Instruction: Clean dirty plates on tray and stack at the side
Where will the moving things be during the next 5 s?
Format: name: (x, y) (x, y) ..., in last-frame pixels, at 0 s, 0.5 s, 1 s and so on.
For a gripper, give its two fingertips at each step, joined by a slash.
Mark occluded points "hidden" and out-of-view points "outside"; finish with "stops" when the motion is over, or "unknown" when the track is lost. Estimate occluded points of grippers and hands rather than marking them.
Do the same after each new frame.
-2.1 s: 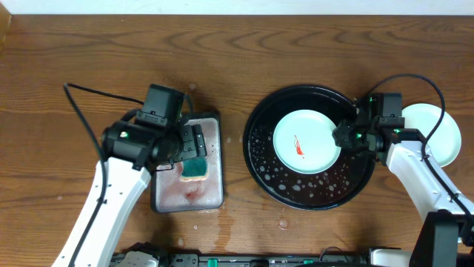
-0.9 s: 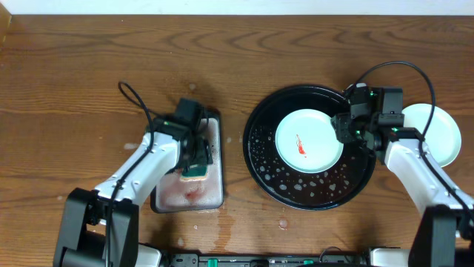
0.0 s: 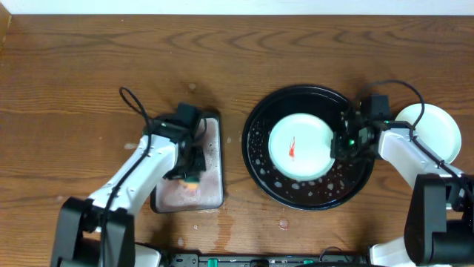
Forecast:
pale green plate: (302, 147) (297, 151) (295, 152) (293, 153) (292, 154) (289, 154) (288, 154) stops
green and yellow sponge: (190, 168) (250, 150) (279, 151) (283, 151) (292, 152) (279, 150) (285, 154) (284, 155) (261, 150) (238, 148) (215, 159)
robot's left gripper: (190, 170)/(192, 170) (248, 149)/(250, 149) (286, 159)/(288, 159) (268, 158)/(270, 158) (297, 161)/(299, 160) (258, 154)/(260, 154) (290, 154)/(292, 154) (279, 168)/(281, 168) (259, 153)/(261, 154) (217, 139)/(219, 139) (182, 151)/(192, 150)
robot's right gripper: (333, 154)/(333, 154) (325, 155)/(325, 155) (325, 155)/(325, 155) (321, 156)/(321, 156) (323, 156)/(323, 156) (320, 157)/(320, 157) (320, 157)/(320, 157) (320, 157)/(320, 157) (320, 158)/(320, 158) (324, 152)/(324, 152) (319, 149)/(330, 149)

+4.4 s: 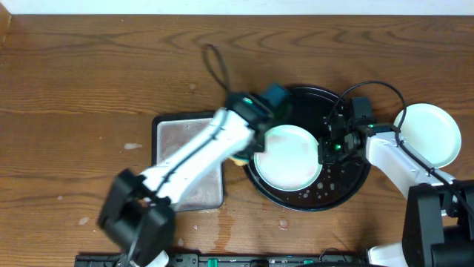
pale green plate: (288, 158) (288, 158) (289, 158) (301, 141) (306, 125) (305, 120) (304, 118) (304, 118) (307, 116) (321, 115) (370, 119)
green and yellow sponge: (243, 146) (220, 157) (196, 168) (192, 170) stops
robot's left gripper: (233, 145)/(236, 145) (184, 147)/(193, 146) (174, 146)/(194, 142) (164, 145)/(196, 138) stops
robot's right gripper: (321, 155)/(321, 155) (322, 147)/(332, 147) (317, 150)/(317, 150) (336, 129)/(336, 129) (336, 121)/(336, 121) (325, 115)/(325, 115) (324, 115)/(324, 115) (324, 114)/(324, 114) (330, 113)/(330, 113) (348, 112)/(348, 112) (408, 117)/(408, 117)

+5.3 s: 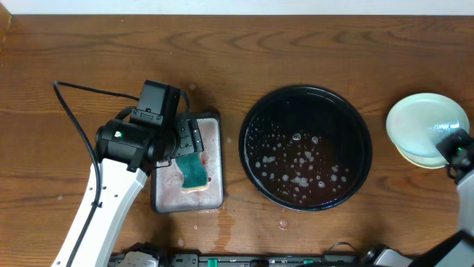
pale green plate: (427, 125) (427, 134) stops
robot's left gripper: (163, 145)/(196, 138) (163, 145)/(196, 138) (163, 145)/(196, 138) (163, 145)/(196, 138) (163, 145)/(196, 138) (163, 145)/(196, 138) (148, 137)/(182, 129) (124, 148)/(158, 143) (135, 154)/(166, 150) stops
robot's right gripper: (458, 149)/(458, 149) (423, 118)/(442, 144) (360, 112)/(390, 116) (334, 155)/(373, 142) (327, 164)/(364, 151) stops

